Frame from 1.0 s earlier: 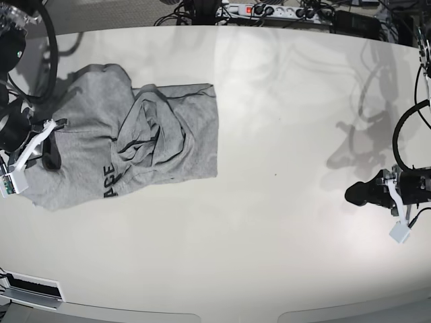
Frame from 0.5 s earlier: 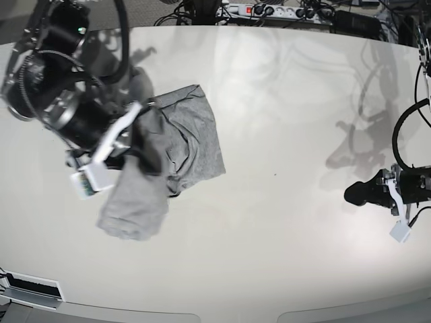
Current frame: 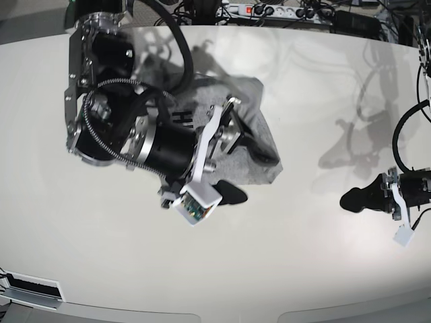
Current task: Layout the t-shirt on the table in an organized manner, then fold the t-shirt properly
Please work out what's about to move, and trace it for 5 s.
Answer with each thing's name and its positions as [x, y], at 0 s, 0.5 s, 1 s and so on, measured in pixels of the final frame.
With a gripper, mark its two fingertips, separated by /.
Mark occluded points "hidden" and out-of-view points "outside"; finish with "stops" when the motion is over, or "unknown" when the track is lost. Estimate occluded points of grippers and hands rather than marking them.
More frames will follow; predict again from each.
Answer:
grey printed t-shirt: [209, 129] [209, 131] [209, 131] [201, 126] [198, 129] stops
robot's left gripper: [349, 199]/[348, 199] [311, 172]/[310, 171] [235, 78]/[235, 78] [243, 84]/[243, 84] [262, 150]/[262, 150] [256, 163]/[256, 163] [269, 207]/[269, 207] [341, 166]/[340, 166] [341, 9]/[341, 8] outside outside
robot's right gripper: [280, 154]/[254, 191] [224, 203]/[223, 204] [209, 203]/[208, 203] [178, 166]/[177, 167] [161, 140]/[160, 140] [139, 100]/[139, 101] [130, 117]/[130, 118] [101, 95]/[100, 96] outside outside outside

